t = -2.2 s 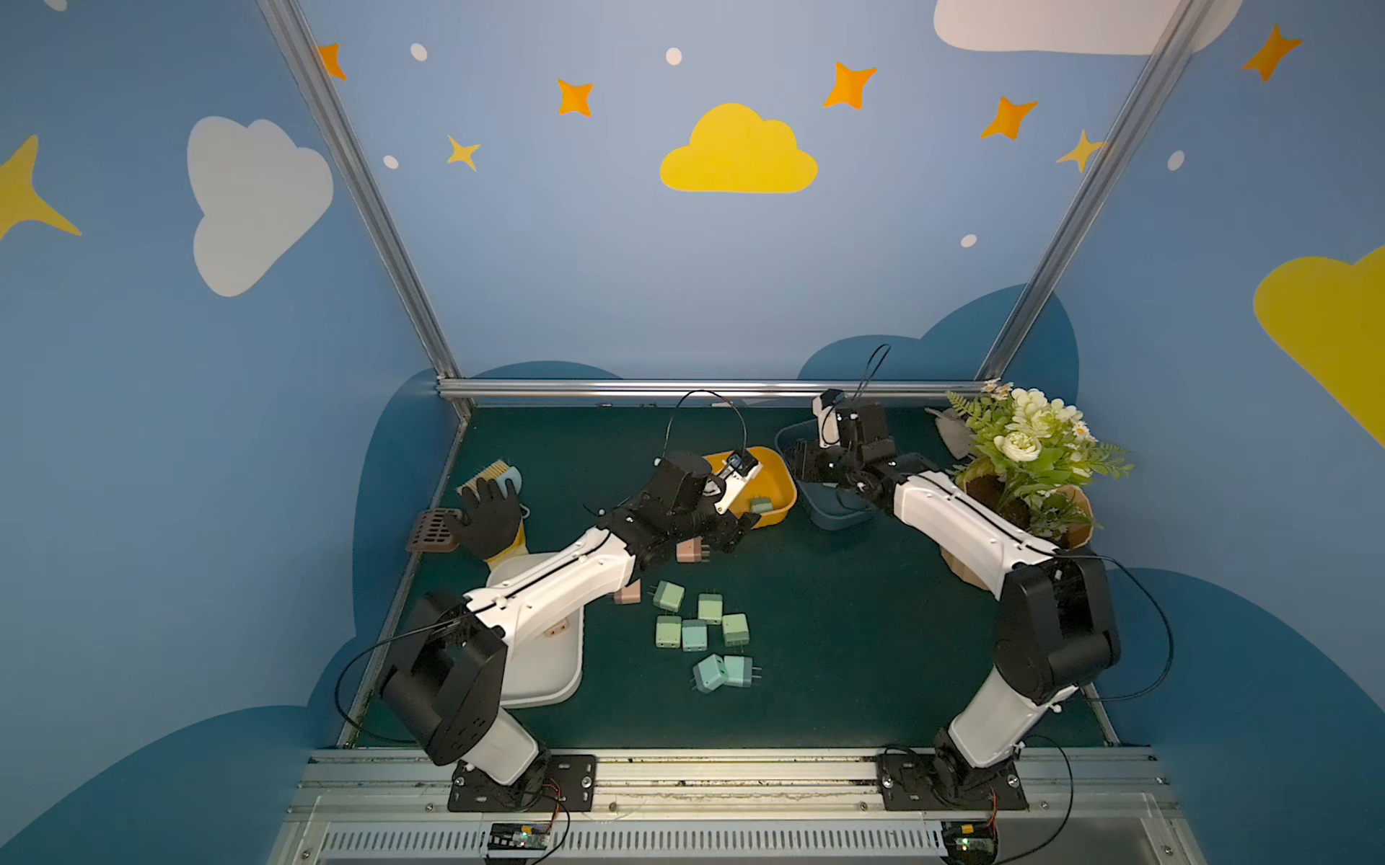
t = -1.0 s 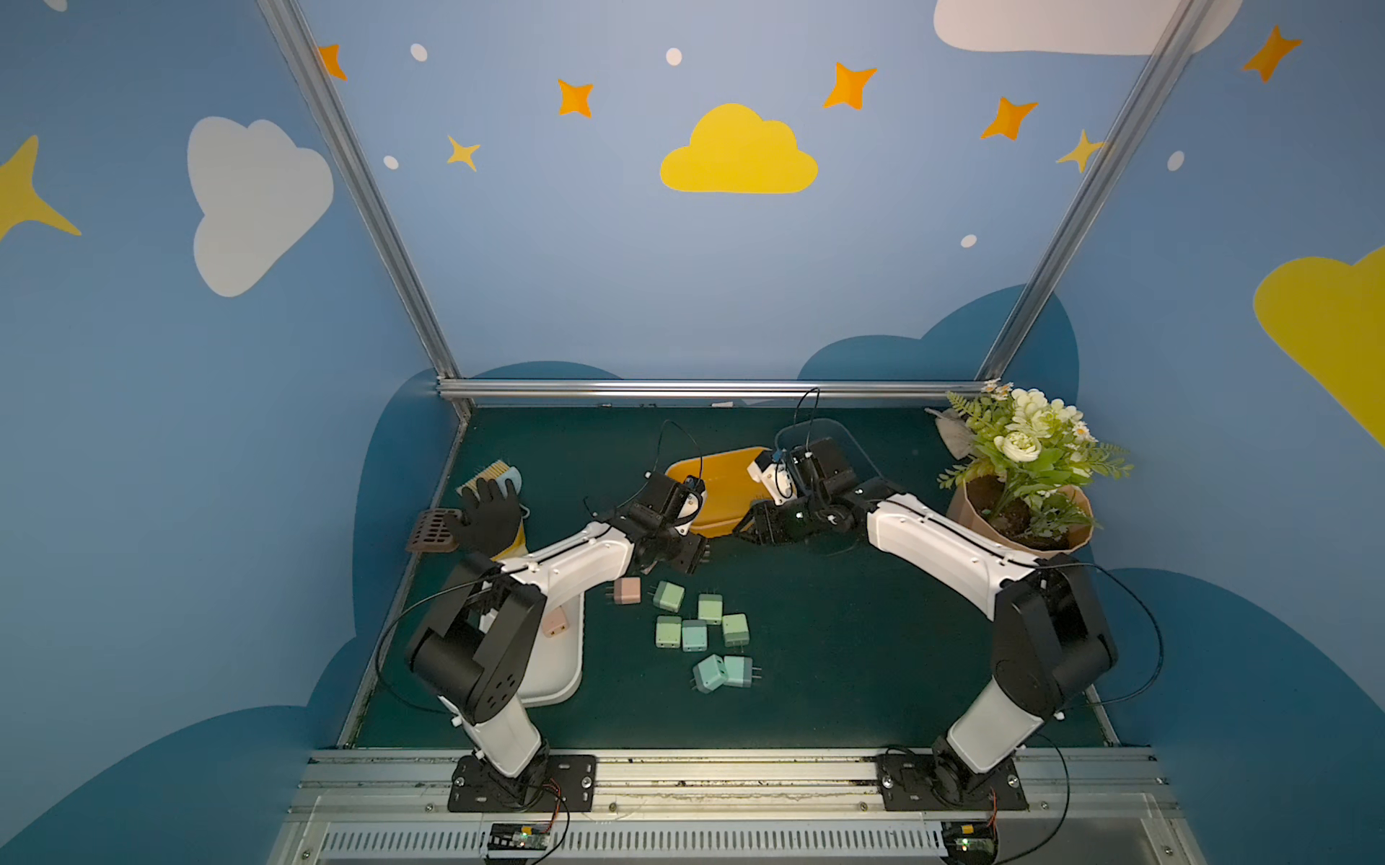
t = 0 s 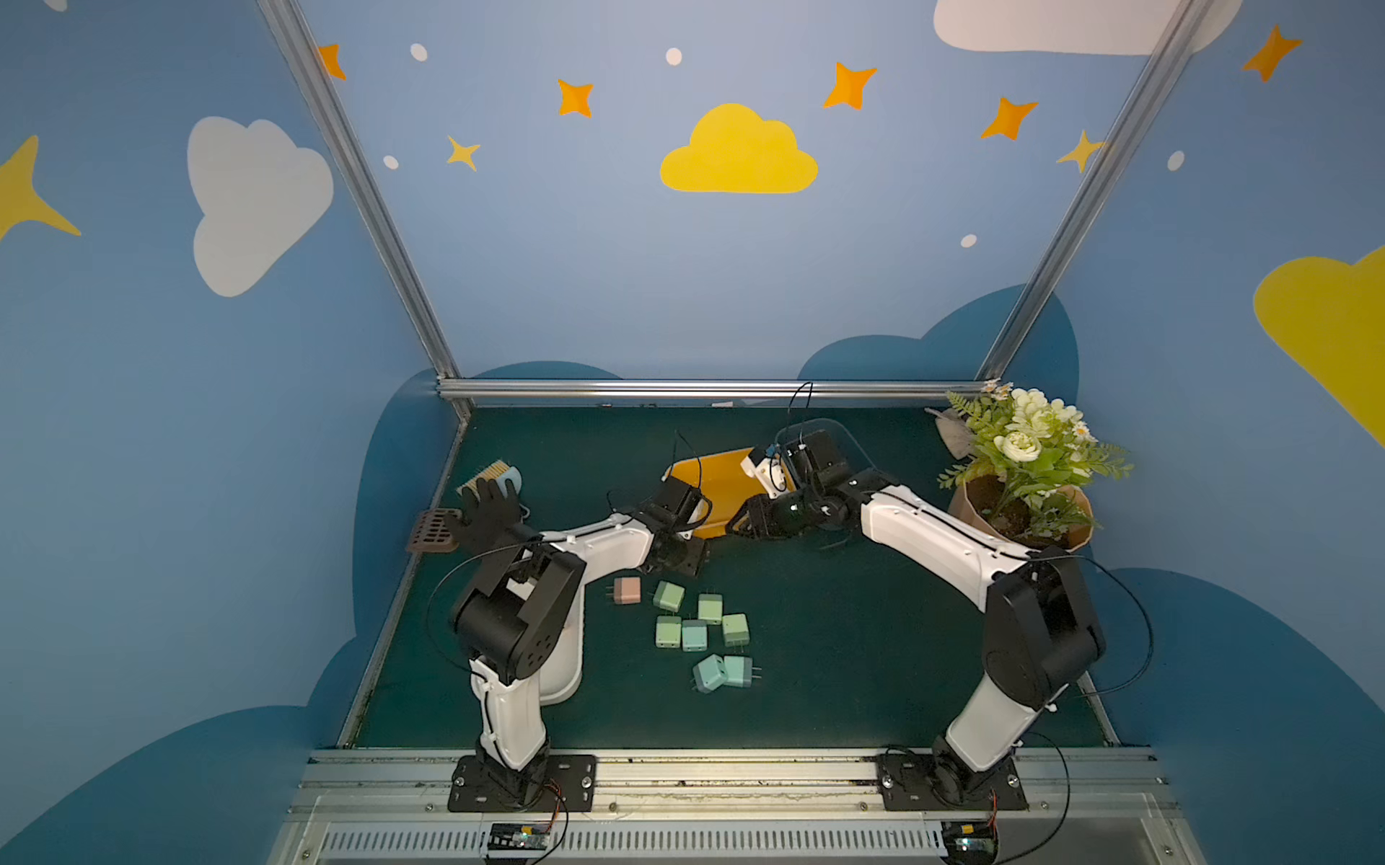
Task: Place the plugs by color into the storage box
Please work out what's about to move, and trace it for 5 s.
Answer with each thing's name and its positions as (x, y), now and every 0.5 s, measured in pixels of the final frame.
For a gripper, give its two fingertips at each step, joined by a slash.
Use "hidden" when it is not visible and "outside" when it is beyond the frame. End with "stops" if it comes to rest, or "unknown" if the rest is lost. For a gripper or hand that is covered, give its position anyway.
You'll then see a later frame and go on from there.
robot's left gripper: (672, 553)/(700, 561) (677, 546)/(700, 555) (679, 553)/(700, 563) (673, 566)/(696, 578) (632, 593)/(655, 601) (666, 595)/(693, 605) (685, 588)/(708, 597) (694, 586)/(709, 592) (693, 581)/(705, 587) (679, 564)/(691, 570) (630, 598)/(644, 601)
robot's right gripper: (727, 529)/(740, 529) (723, 525)/(734, 524) (722, 537)/(733, 536) (727, 583)/(738, 581) (716, 557)/(726, 556) (724, 570)/(736, 569) (737, 572)/(750, 571) (739, 573)/(751, 571) (740, 576)/(752, 573) (733, 583)/(744, 580) (696, 606)/(706, 599)

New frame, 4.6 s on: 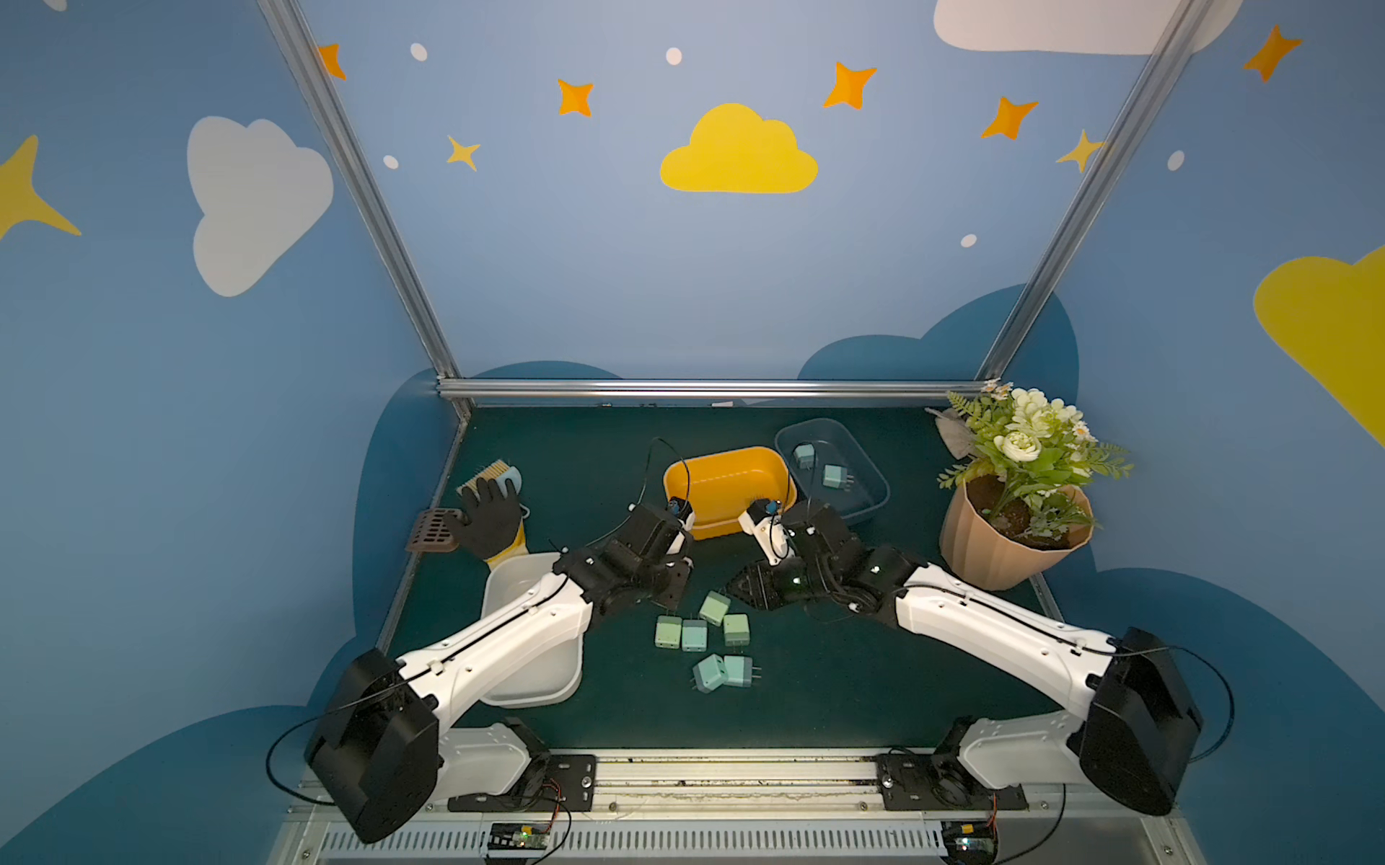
robot's left gripper: (673, 568)/(685, 573) (616, 604)/(630, 606) (563, 612)/(577, 607) (537, 621)/(551, 613) (520, 644)/(552, 621) (569, 610)/(601, 602) (662, 584)/(684, 609) (669, 586)/(684, 618) (666, 584)/(681, 616) (667, 582)/(682, 614) (679, 542)/(697, 569)
robot's right gripper: (727, 587)/(738, 583) (689, 616)/(699, 608) (664, 637)/(672, 627) (671, 649)/(680, 638) (678, 641)/(690, 627) (689, 624)/(703, 614) (724, 622)/(750, 613) (720, 631)/(750, 623) (732, 636)/(752, 629) (736, 632)/(754, 625) (754, 549)/(773, 546)

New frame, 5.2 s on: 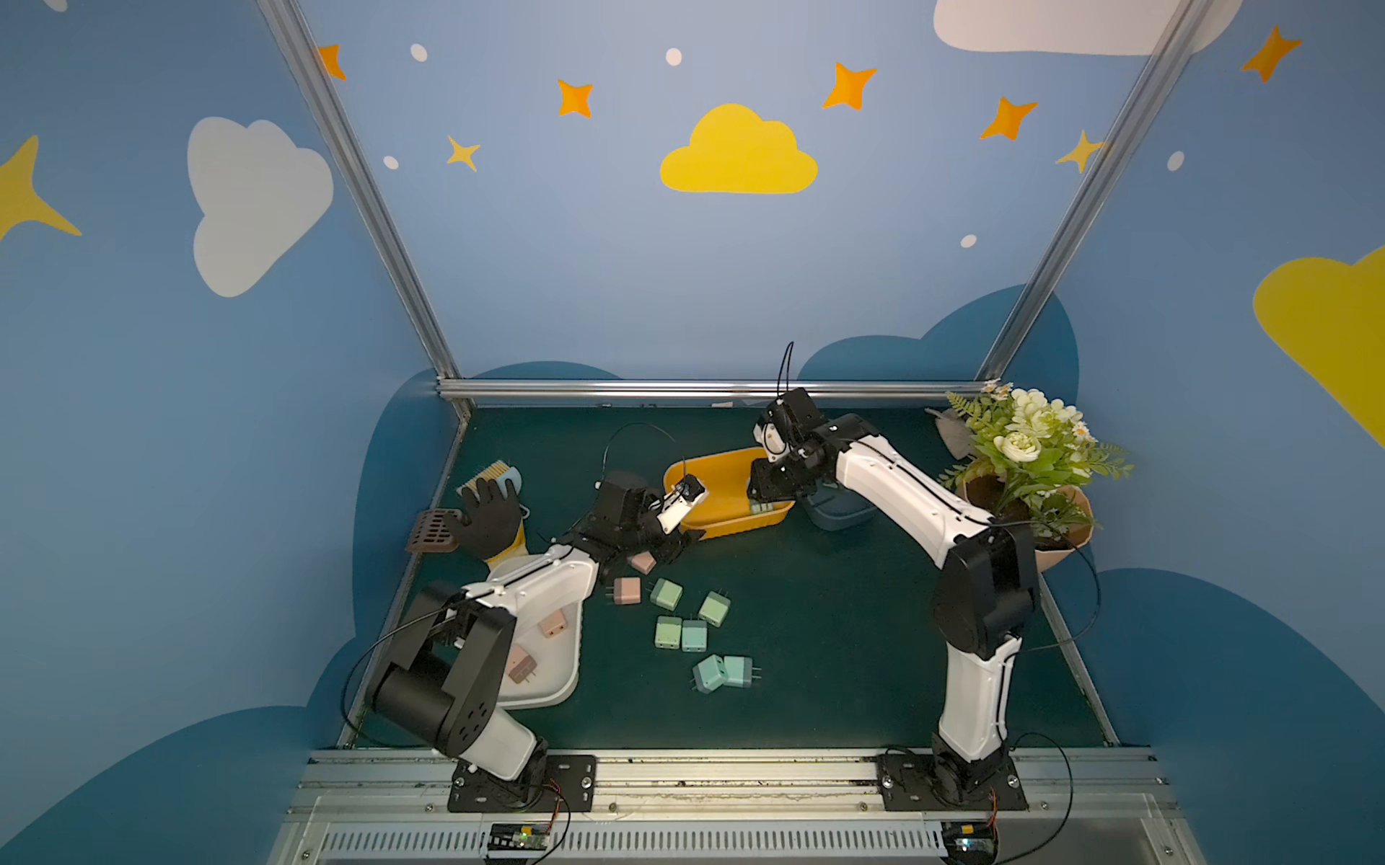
robot's left gripper: (683, 507)/(702, 532) (687, 475)/(706, 498) (696, 470)/(715, 493) (719, 485)/(737, 511) (716, 510)/(736, 544) (693, 568)/(714, 601) (661, 593)/(686, 623) (663, 597)/(684, 632) stops
robot's right gripper: (750, 495)/(768, 493) (745, 490)/(761, 489) (739, 485)/(761, 483) (738, 483)/(759, 482) (725, 520)/(745, 517) (724, 569)/(743, 563) (719, 591)/(743, 583) (703, 591)/(736, 583) (697, 605)/(731, 597) stops

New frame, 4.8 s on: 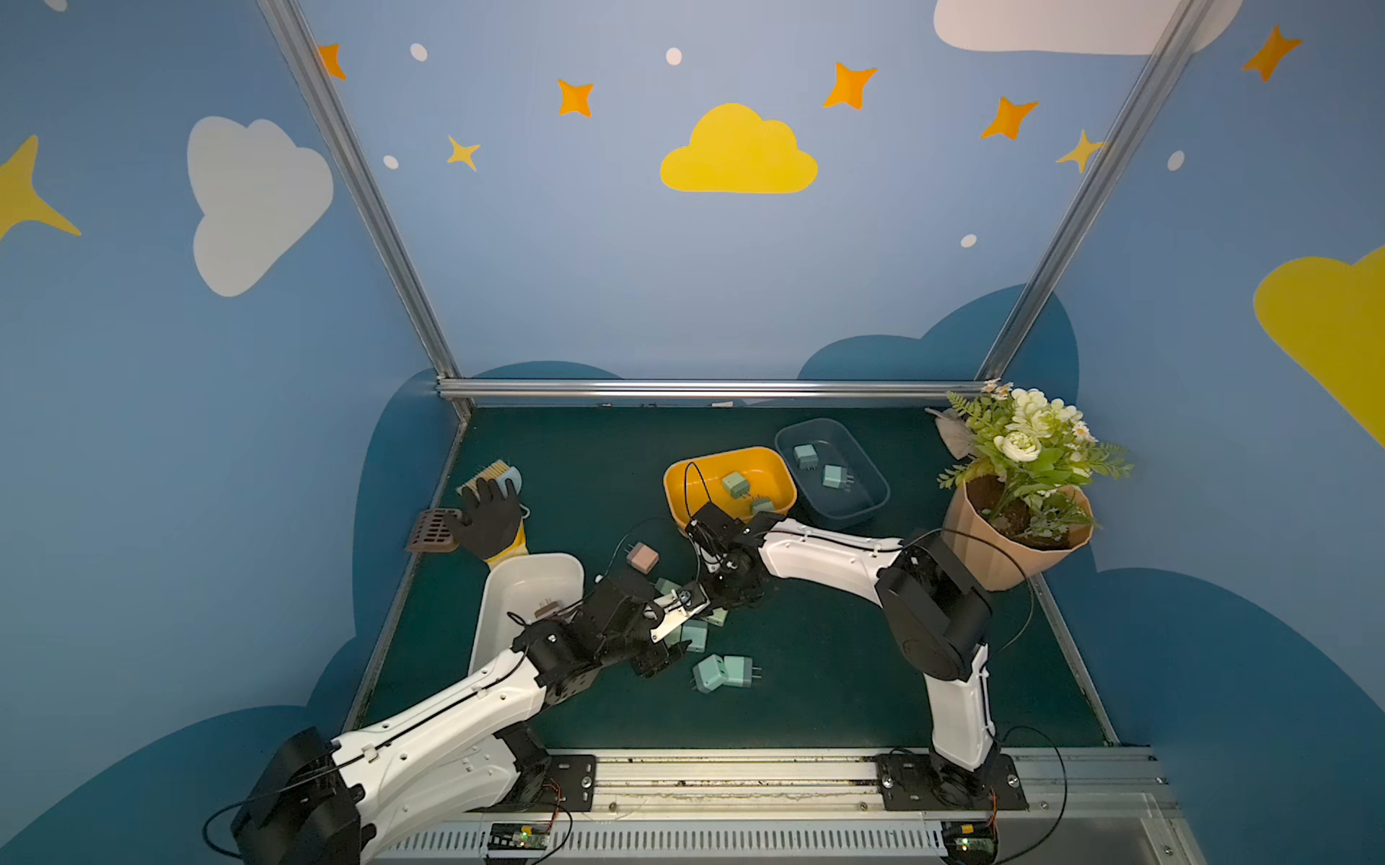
green plug: (716, 610) (727, 605) (731, 603) (736, 582) hidden hidden hidden hidden hidden (708, 482) hidden
robot's left gripper: (669, 602)/(688, 640) (669, 602)/(687, 641) (669, 602)/(688, 640) (681, 574)/(701, 609) (685, 531)/(707, 563) (690, 512)/(712, 541) stops
robot's right gripper: (700, 609)/(730, 600) (719, 611)/(738, 605) (724, 608)/(743, 601) (731, 585)/(750, 579) (738, 524)/(757, 520) (733, 488)/(751, 484) (738, 475)/(755, 473) (733, 475)/(748, 475) (700, 470)/(714, 470) stops

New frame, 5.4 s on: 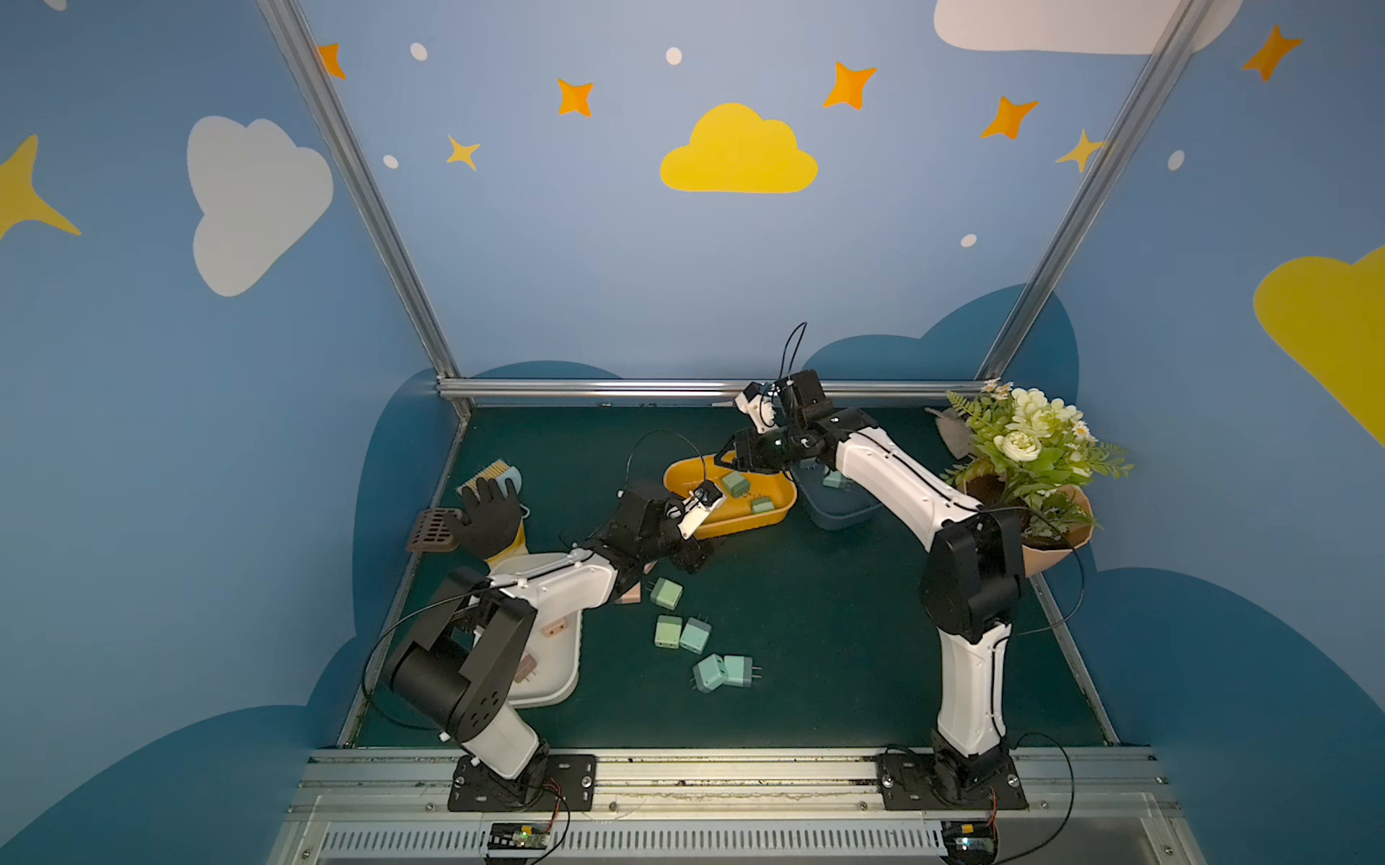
light blue plug: (708, 675) (708, 675) (708, 675) (708, 675) (708, 675) (708, 675) (706, 674) (707, 667) (725, 639) (777, 554) (818, 501)
robot's left gripper: (696, 506)/(722, 539) (707, 502)/(731, 533) (715, 545)/(729, 587) (708, 631)/(710, 679) (689, 667)/(684, 719) (666, 665)/(663, 719) (665, 656)/(663, 710) (665, 655)/(664, 708) (670, 630)/(674, 685) (708, 557)/(725, 604) (756, 500)/(779, 538)
robot's right gripper: (717, 460)/(734, 461) (738, 495)/(755, 496) (752, 542)/(768, 541) (744, 613)/(761, 602) (721, 676)/(730, 646) (711, 682)/(714, 647) (708, 688)/(710, 656) (708, 682)/(709, 660) (720, 652)/(725, 630) (775, 555)/(791, 543) (808, 495)/(826, 493)

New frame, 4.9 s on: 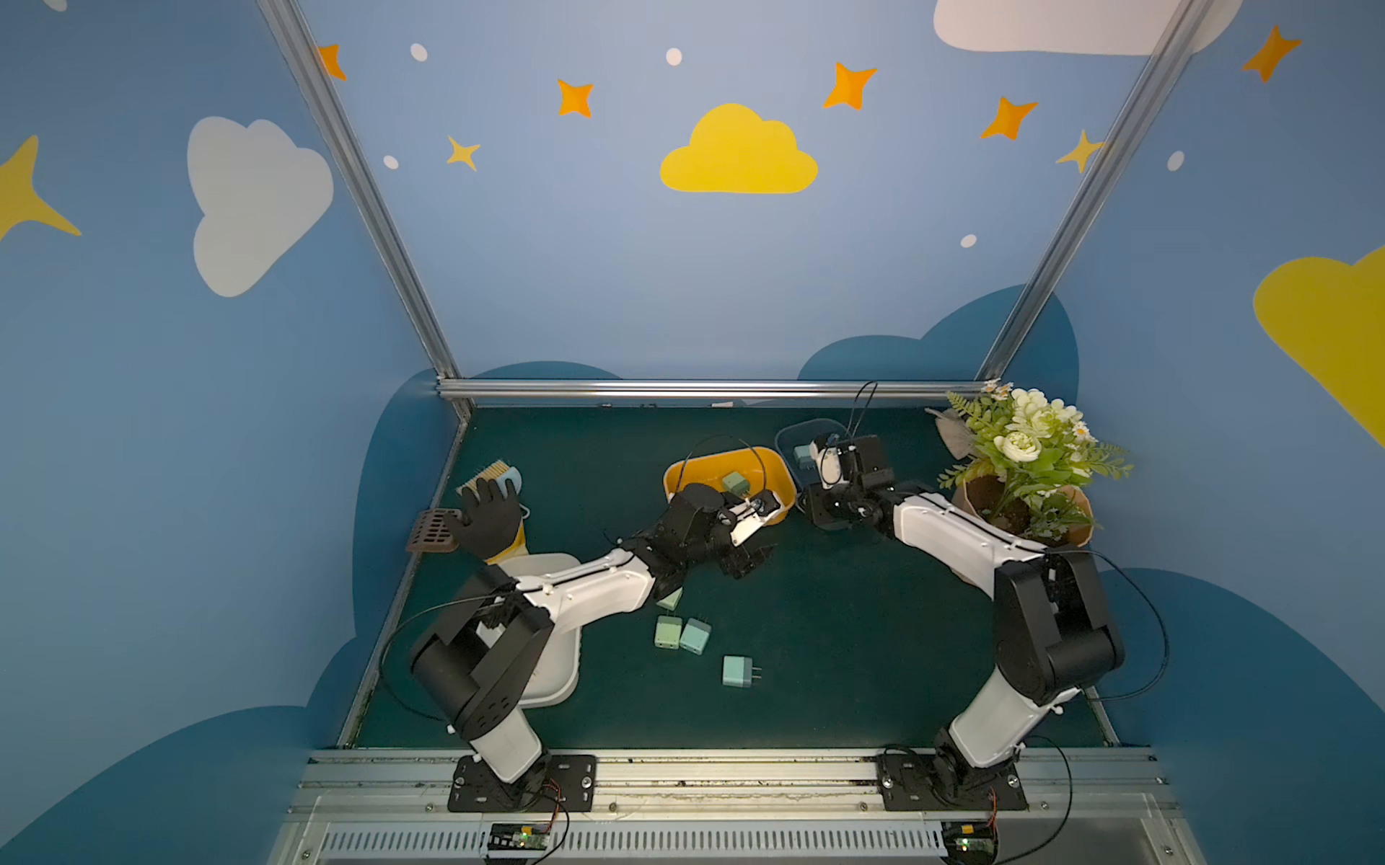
light blue plug: (814, 504) (834, 490) (836, 483) (826, 481) (827, 487) (833, 497) hidden (833, 497) stops
robot's left gripper: (750, 505)/(773, 544) (760, 505)/(785, 540) (754, 522)/(780, 557) (752, 522)/(777, 558) (744, 519)/(770, 557) (737, 529)/(760, 571) (727, 537)/(747, 583) (676, 589)/(692, 642) (683, 633)/(682, 694) (677, 646)/(672, 708) (673, 651)/(667, 712)
robot's right gripper: (801, 501)/(819, 497) (828, 476)/(845, 478) (824, 472)/(840, 477) (811, 472)/(829, 477) (816, 479)/(835, 484) (820, 482)/(841, 488) (805, 492)/(826, 493) (768, 593)/(786, 583) (738, 661)/(746, 635) (731, 676)/(736, 647) (729, 687)/(732, 661)

